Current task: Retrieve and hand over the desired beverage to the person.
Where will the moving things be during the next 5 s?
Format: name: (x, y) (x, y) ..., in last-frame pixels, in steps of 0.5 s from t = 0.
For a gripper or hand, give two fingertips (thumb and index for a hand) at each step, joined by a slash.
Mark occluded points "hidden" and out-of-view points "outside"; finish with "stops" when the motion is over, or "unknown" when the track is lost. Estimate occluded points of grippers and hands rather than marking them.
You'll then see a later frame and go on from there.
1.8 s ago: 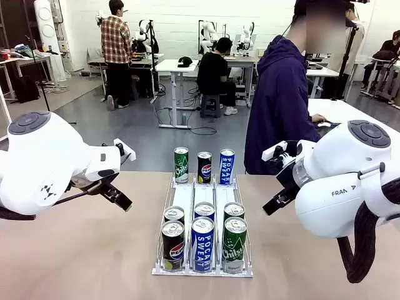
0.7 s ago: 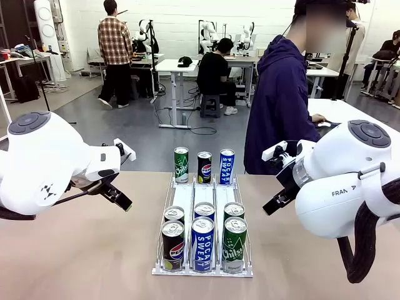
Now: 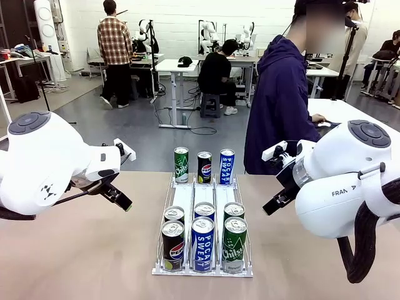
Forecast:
black serving tray: (340, 133) hidden hidden hidden (338, 126) (324, 127) (310, 127) (283, 125) (232, 124) (215, 121) (210, 125)
hand on the left: outside outside outside outside (346, 131)/(350, 136) (314, 127)/(317, 133) (283, 124)/(284, 130) (242, 119)/(241, 123) (192, 113)/(194, 117) (174, 111)/(177, 115) (166, 112)/(171, 116)
hand on the right: (319, 121)/(327, 121) outside outside outside (314, 113)/(319, 111) (321, 113)/(323, 115) (327, 114)/(326, 119) (317, 119)/(316, 125) (271, 127)/(274, 131) (258, 122)/(261, 127) (259, 125)/(262, 131)
robot's left gripper: (128, 209)/(108, 195) (124, 165)/(102, 149) (111, 131)/(89, 113) (108, 131)/(90, 120) (30, 88)/(26, 97) (2, 81)/outside (7, 81)/(1, 92) stops
robot's right gripper: (288, 200)/(266, 214) (300, 151)/(276, 168) (338, 131)/(309, 155) (342, 129)/(317, 147) outside/(392, 128) outside stops

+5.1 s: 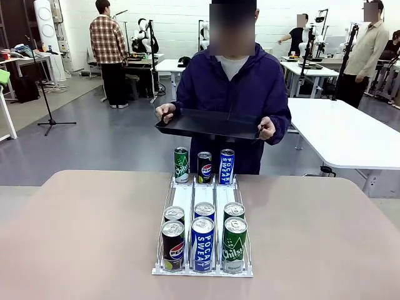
black serving tray: (210, 126) (204, 130) (200, 134) (200, 134) (204, 129) stops
black Pepsi can: (204, 167) (204, 167) (204, 167) (204, 167) (204, 167) (204, 167) (204, 167) (204, 167) (205, 155) (208, 121) (210, 107)
hand on the left: (165, 112)/(170, 116) (152, 116)/(157, 122) (147, 123)/(152, 128) (146, 125)/(150, 130) (154, 119)/(153, 126) (155, 121)/(160, 126) stops
hand on the right: (260, 126)/(262, 133) (258, 125)/(255, 131) (252, 126)/(250, 132) (250, 125)/(248, 132) (252, 124)/(251, 130) (254, 123)/(255, 128) (221, 130)/(225, 135) (207, 149)/(212, 158) (206, 139)/(212, 150) (208, 103)/(216, 115) (210, 88)/(217, 100)

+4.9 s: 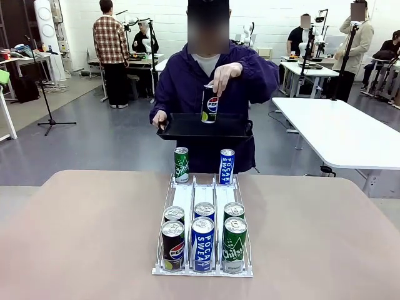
black Pepsi can: (210, 104) (208, 119) (206, 156) (205, 165) stops
hand on the right: (210, 84)/(218, 96) (208, 101)/(215, 114) (205, 140)/(212, 152) (222, 138)/(227, 148) (244, 126)/(246, 134) (247, 121)/(250, 129) (247, 120)/(249, 129) (247, 119)/(249, 130) (250, 117)/(252, 129) (252, 115)/(254, 128) (253, 114)/(256, 127)
robot's left gripper: (6, 81)/outside (6, 80)/outside (6, 80)/(0, 92) (7, 81)/(0, 92) (7, 81)/(0, 92) (20, 89)/(12, 98) (119, 177)/(97, 172) (147, 208)/(114, 196) (148, 209)/(114, 196) (152, 220)/(116, 209) (175, 231)/(136, 228)

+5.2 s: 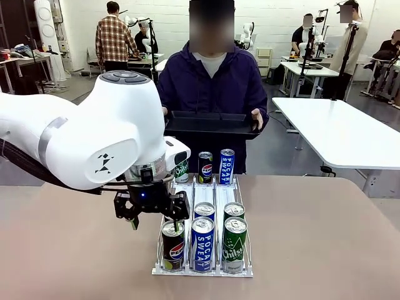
black Pepsi can: (173, 246) (173, 246) (173, 246) (173, 246) (173, 246) (173, 245) (171, 245) (172, 235) (175, 188) (190, 151) (202, 139)
black Pepsi can: (174, 229) (174, 229) (174, 229) (174, 229) (174, 229) (174, 229) (174, 229) (174, 231) (173, 242) (173, 246) (173, 246)
robot's left gripper: (176, 229)/(139, 227) (183, 231)/(147, 230) (187, 231)/(151, 230) (189, 230)/(153, 228) (187, 232)/(152, 230) (177, 234)/(164, 233) (173, 231)/(171, 231) (184, 229)/(163, 227) (189, 179)/(163, 175) (204, 127)/(179, 124) (217, 122)/(193, 119)

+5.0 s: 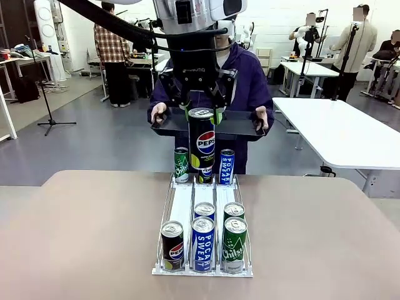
black serving tray: (209, 124) (198, 145) (198, 156) (198, 156) (197, 157) (199, 156) (201, 156) (200, 156) (200, 158) (201, 157) (203, 152)
black Pepsi can: (202, 139) (201, 139) (201, 139) (201, 139) (201, 139) (188, 139) (169, 139) (158, 143) (154, 147) (156, 147) (159, 142)
hand on the left: (159, 112)/(159, 120) (144, 126)/(141, 137) (138, 139)/(137, 149) (136, 140)/(136, 151) (135, 141)/(134, 152) (136, 141)/(136, 151) (139, 139)/(139, 150) (138, 138)/(138, 150) (139, 141)/(138, 152) (141, 140)/(140, 151) (144, 136)/(143, 147)
hand on the right: (257, 110)/(259, 127) (254, 125)/(260, 149) (252, 134)/(262, 155) (252, 135)/(262, 156) (252, 135)/(261, 156) (255, 136)/(263, 156) (259, 138)/(265, 155) (260, 142)/(265, 157) (260, 146)/(265, 160) (260, 145)/(266, 159) (261, 140)/(267, 154)
robot's left gripper: (217, 122)/(193, 119) (216, 122)/(192, 120) (216, 122)/(192, 120) (216, 122)/(192, 120) (216, 122)/(192, 120) (215, 123)/(191, 120) (172, 123)/(152, 121) (161, 127)/(142, 127) (166, 136)/(146, 135) (172, 134)/(141, 132) (173, 132)/(142, 130)

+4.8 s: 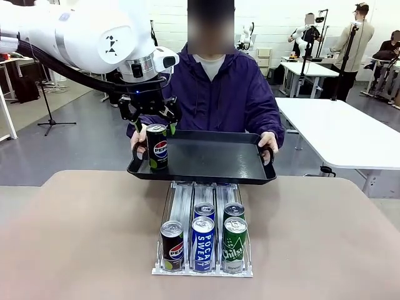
black serving tray: (202, 157) (206, 145) (207, 123) (204, 120) (202, 124) stops
black Pepsi can: (157, 147) (162, 136) (167, 113) (170, 110) (171, 115) (171, 116) stops
blue Pocari Sweat can: hidden (226, 167) (226, 167) (226, 167) (226, 167) (226, 167) (226, 167) (226, 167) (227, 161) (229, 152) (236, 103)
hand on the left: (141, 140)/(141, 151) (148, 130)/(148, 141) outside (159, 116)/(157, 122) (158, 117)/(157, 123) (158, 118)/(156, 124) (157, 118)/(155, 125) stops
hand on the right: (260, 145)/(266, 158) (262, 133)/(268, 147) (251, 114)/(259, 127) (244, 116)/(251, 127) (241, 120)/(248, 131) (241, 120)/(247, 129) (241, 118)/(247, 126) (230, 132)/(240, 141) (220, 142)/(234, 154) (223, 136)/(234, 147) (229, 83)/(243, 91)
robot's left gripper: (172, 133)/(142, 131) (172, 125)/(138, 123) (154, 130)/(114, 125) (151, 132)/(111, 126) (151, 132)/(111, 126) (138, 123)/(103, 122) (50, 127)/(38, 135) (18, 114)/(15, 124) (11, 110)/(11, 119) stops

